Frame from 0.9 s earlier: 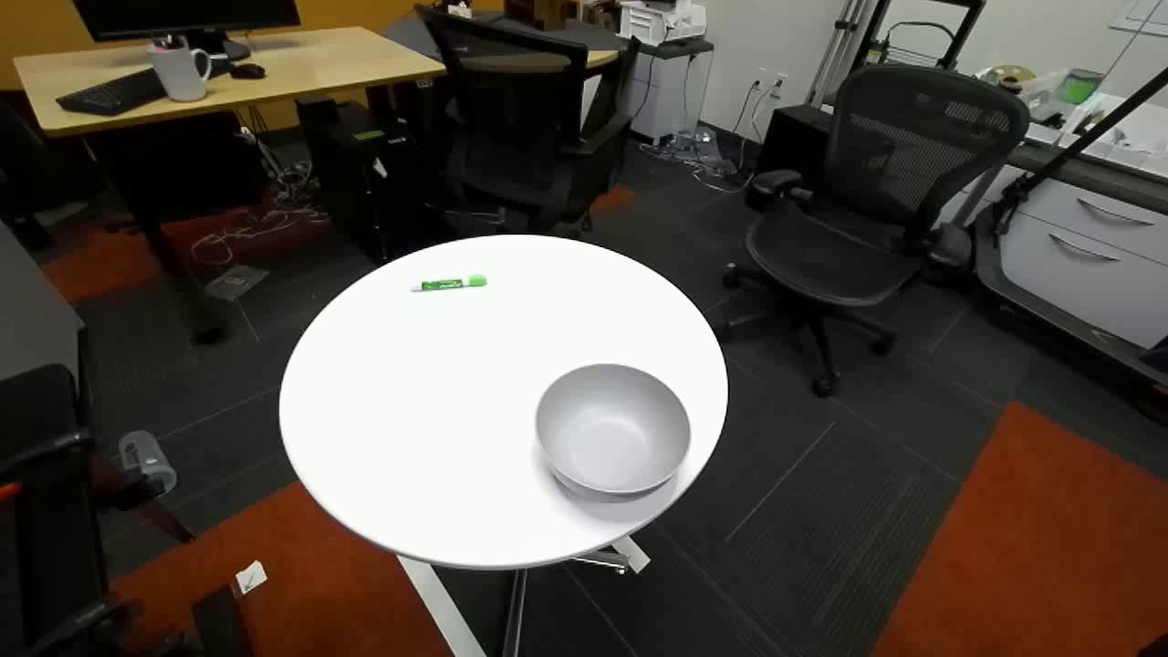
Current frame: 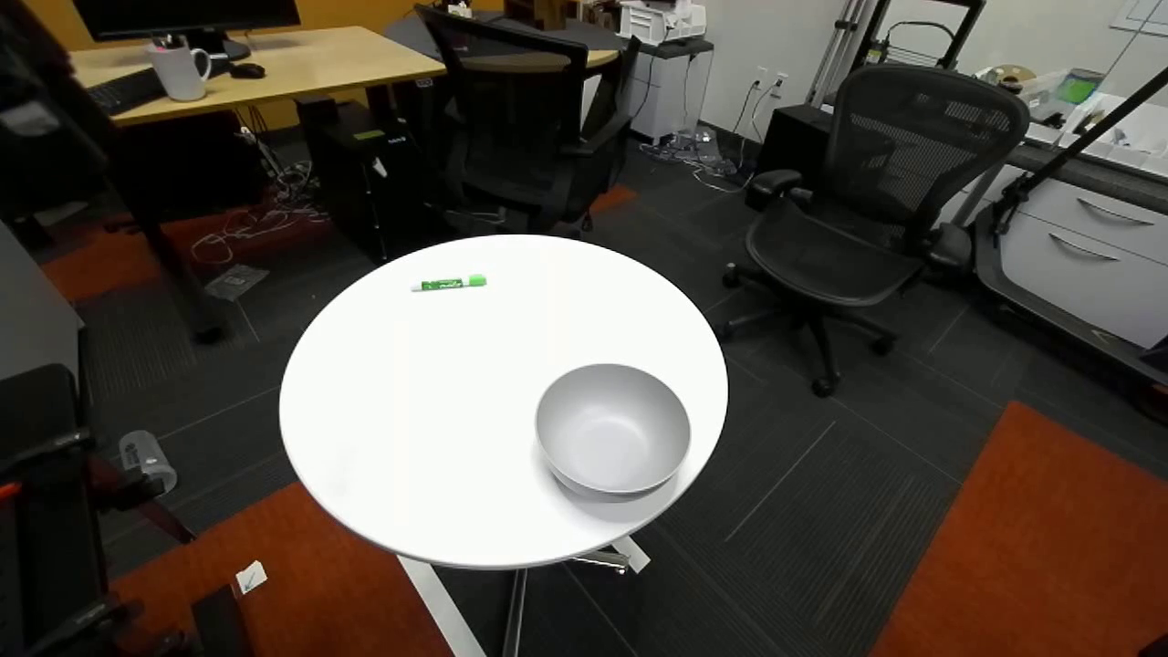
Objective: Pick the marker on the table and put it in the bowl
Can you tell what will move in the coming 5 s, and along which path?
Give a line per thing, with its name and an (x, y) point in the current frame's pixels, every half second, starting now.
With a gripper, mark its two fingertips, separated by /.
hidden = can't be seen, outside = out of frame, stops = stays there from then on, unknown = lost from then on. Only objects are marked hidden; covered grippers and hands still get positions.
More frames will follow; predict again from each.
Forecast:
green marker: (449, 285) (449, 285) (449, 285) (449, 285) (449, 285) (449, 285) (449, 285) (449, 285) (449, 281) (460, 263) (478, 237)
gripper: (104, 165)/(113, 136) (269, 196)/(261, 157) (334, 194)/(325, 160) (395, 215)/(385, 183) (415, 253)/(406, 222) (436, 269)/(429, 239) (445, 277)/(440, 246) (452, 287)/(448, 261) (459, 285)/(458, 277) (468, 272)/(467, 265) (494, 236)/(492, 229)

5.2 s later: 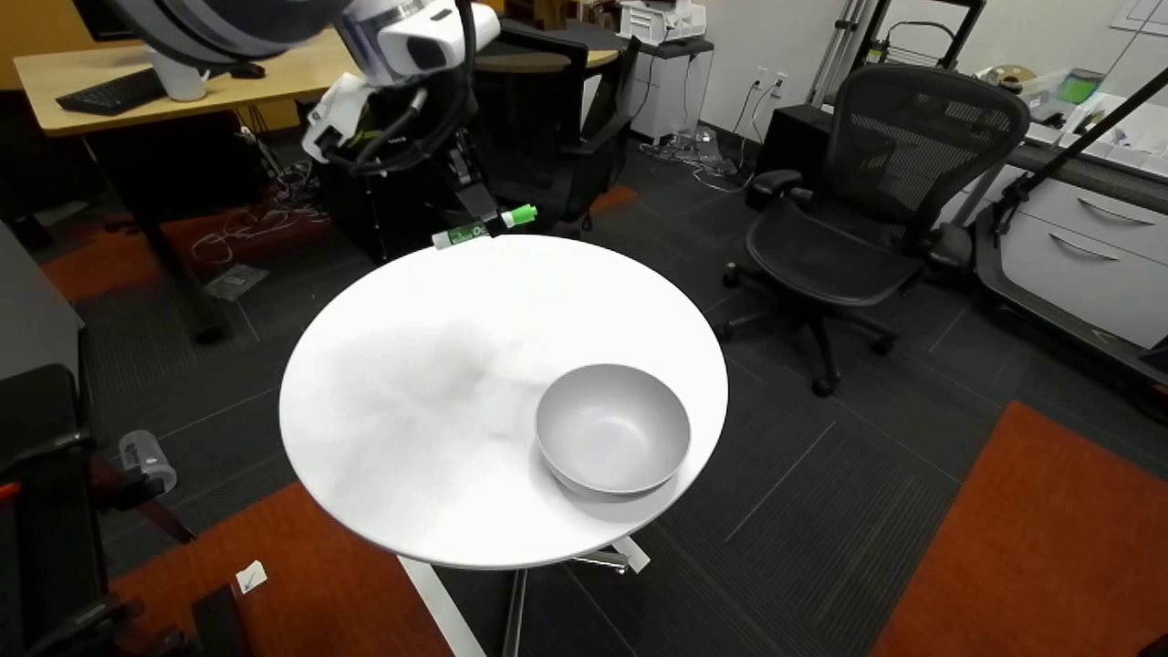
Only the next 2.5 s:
green marker: (485, 226) (490, 258) (503, 309) (541, 356) (575, 402) (602, 438)
gripper: (501, 230)/(499, 223) (513, 264)/(509, 254) (525, 319)/(521, 305) (571, 355)/(568, 340) (602, 355)/(600, 341) (629, 371)/(625, 332)

